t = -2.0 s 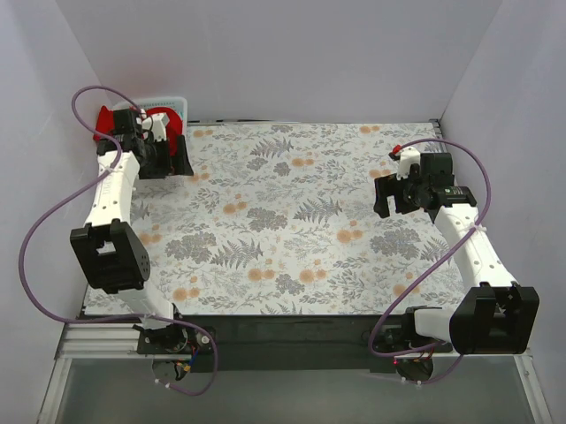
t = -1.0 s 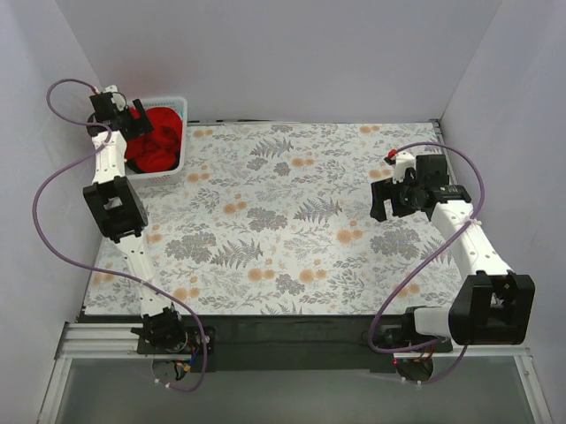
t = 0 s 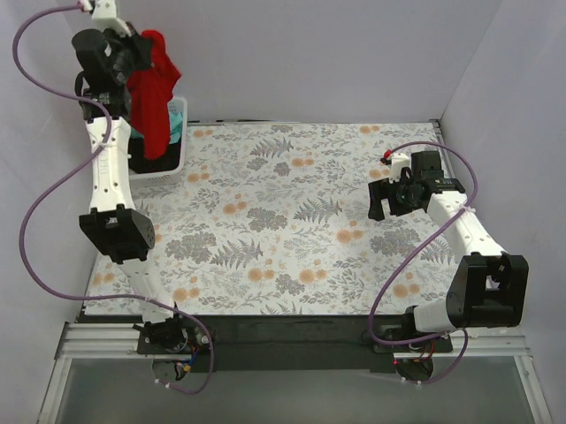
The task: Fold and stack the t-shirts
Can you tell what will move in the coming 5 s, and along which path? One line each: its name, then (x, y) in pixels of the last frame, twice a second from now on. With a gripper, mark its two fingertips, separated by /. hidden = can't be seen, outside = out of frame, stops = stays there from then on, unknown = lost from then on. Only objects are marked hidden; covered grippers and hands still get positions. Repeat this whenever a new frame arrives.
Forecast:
red t-shirt: (153, 92) (309, 95) (300, 234) (300, 237) (300, 237) (305, 243) (312, 255) stops
robot's left gripper: (152, 40)/(155, 40) (243, 16)/(246, 17) (181, 200)/(199, 193) (229, 232)/(241, 242) (222, 256)/(230, 269) (201, 235)/(203, 238) (191, 190)/(204, 204) (197, 212)/(214, 212) (196, 227)/(216, 225) stops
robot's right gripper: (370, 215)/(395, 207) (374, 210)/(400, 201) (385, 218)/(410, 206) (372, 244)/(388, 234) (349, 227)/(364, 221) (362, 237)/(362, 237) (385, 261)/(395, 243) (392, 207)/(406, 200) (386, 204)/(397, 198) (381, 208)/(387, 202) (383, 207)/(383, 207)

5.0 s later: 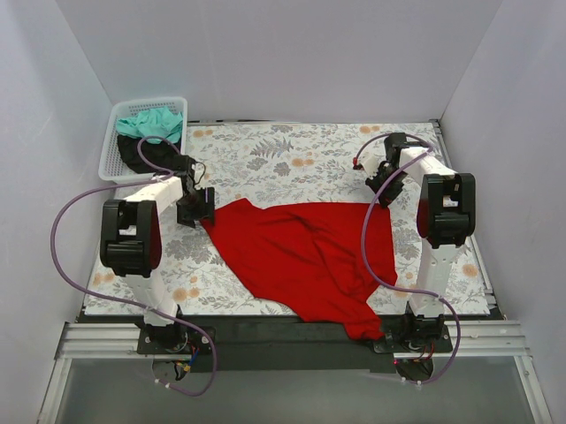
red t-shirt: (312, 256) (312, 254) (306, 215) (304, 167) (309, 128) (305, 163) (302, 197) (299, 231) (300, 241) stops
robot's left gripper: (196, 226)/(214, 224) (207, 213)/(210, 213) (206, 172)/(208, 173) (164, 75)/(166, 76) (118, 85)/(122, 86) (102, 54)/(106, 55) (200, 147)/(202, 148) (225, 144)/(227, 145) (233, 163)/(234, 164) (227, 209)/(227, 211) (226, 221)/(226, 223)
robot's right gripper: (383, 207)/(383, 207) (383, 206)/(383, 206) (389, 157)/(389, 157) (425, 80)/(425, 80) (509, 69)/(509, 69) (505, 65)/(505, 65) (403, 165)/(403, 165) (395, 167)/(395, 167) (400, 164)/(400, 164) (400, 197)/(400, 197) (398, 198)/(398, 198)

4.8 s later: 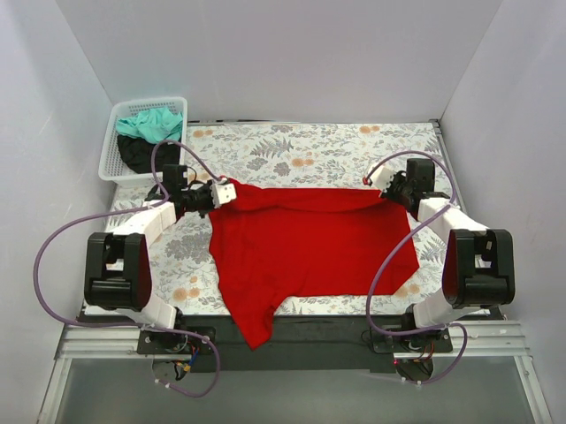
red t-shirt: (302, 246) (304, 232) (306, 223) (306, 223) (305, 221) (301, 211) stops
robot's left gripper: (227, 201)/(227, 203) (228, 193)/(229, 195) (215, 136)/(233, 150) (217, 186)/(230, 191) (211, 205)/(220, 206) (206, 193)/(220, 196) (216, 212)/(231, 218) (214, 215)/(229, 221) (212, 218)/(227, 225) (210, 226)/(219, 230) (208, 246)/(219, 247)
robot's right gripper: (399, 189)/(399, 189) (398, 187)/(398, 187) (394, 170)/(413, 151) (393, 210)/(407, 192) (396, 225)/(403, 216) (395, 218)/(404, 205) (389, 235)/(398, 224) (390, 240)/(393, 237) (408, 246)/(408, 246) (418, 254)/(427, 243) (407, 260)/(414, 253)

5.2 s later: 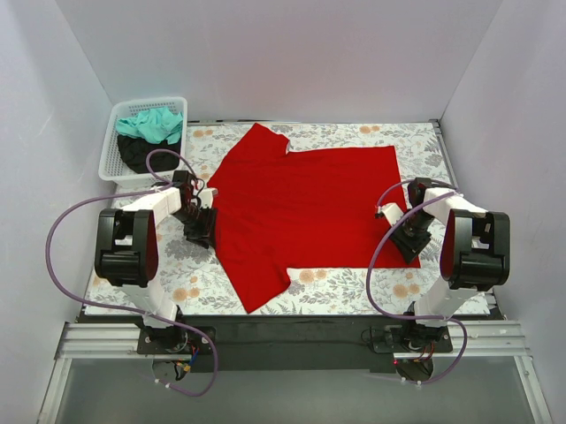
robot's left gripper: (208, 246)/(215, 246) (204, 244)/(209, 245) (208, 239)/(215, 239) (209, 237)/(211, 237) (198, 236)/(210, 239) (217, 226)/(227, 236) (220, 242)/(229, 253) (231, 262)/(234, 277) (237, 278)/(238, 291) (234, 285)/(234, 287) (234, 239)/(235, 241)
robot's right gripper: (407, 263)/(413, 257) (408, 263)/(413, 257) (408, 263)/(414, 257) (410, 264)/(416, 258) (408, 268)/(416, 258) (411, 264)/(416, 253) (409, 277)/(413, 264) (413, 267)/(413, 267) (413, 267)/(413, 267) (413, 265)/(413, 265) (412, 241)/(412, 241)

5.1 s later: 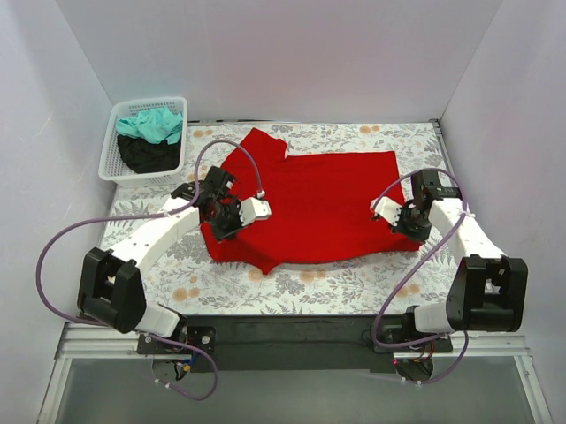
red t-shirt: (306, 205) (307, 200) (307, 197) stops
robot's left gripper: (234, 237)/(234, 238) (236, 214)/(236, 215) (238, 202)/(239, 204) (235, 205)/(236, 206) (235, 204)/(235, 206) (235, 202)/(236, 204) (236, 201)/(237, 203) (237, 197)/(237, 198) (226, 196)/(231, 203) (217, 221)/(228, 226) (215, 236)/(217, 237)
robot's right gripper: (412, 239)/(412, 239) (410, 225)/(410, 225) (408, 225)/(408, 225) (407, 222)/(407, 222) (407, 217)/(407, 217) (406, 218)/(406, 218) (406, 219)/(406, 219) (406, 217)/(406, 217) (405, 214)/(411, 201) (399, 227)/(404, 221) (397, 239)/(402, 233)

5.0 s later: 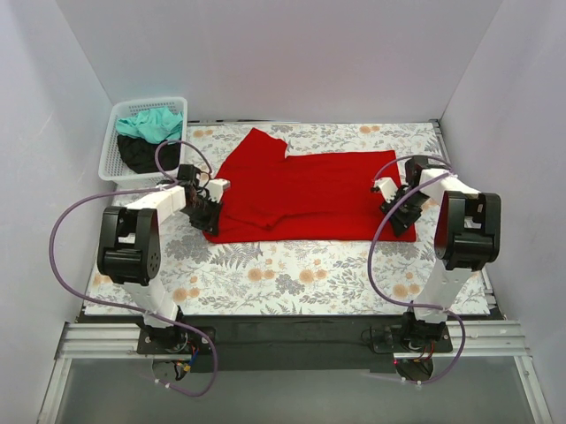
robot's left gripper: (215, 234)/(218, 235) (215, 216)/(224, 221) (260, 208)/(271, 218) (271, 213)/(281, 224) (268, 215)/(277, 226) (275, 215)/(283, 225) (277, 218)/(279, 221) (275, 217)/(278, 221) (277, 219)/(283, 225) (275, 218)/(281, 225) (278, 222)/(281, 226)
robot's right gripper: (397, 236)/(402, 231) (399, 236)/(407, 227) (403, 230)/(410, 219) (410, 228)/(417, 217) (411, 230)/(414, 227) (411, 229)/(411, 229) (411, 228)/(411, 228) stops

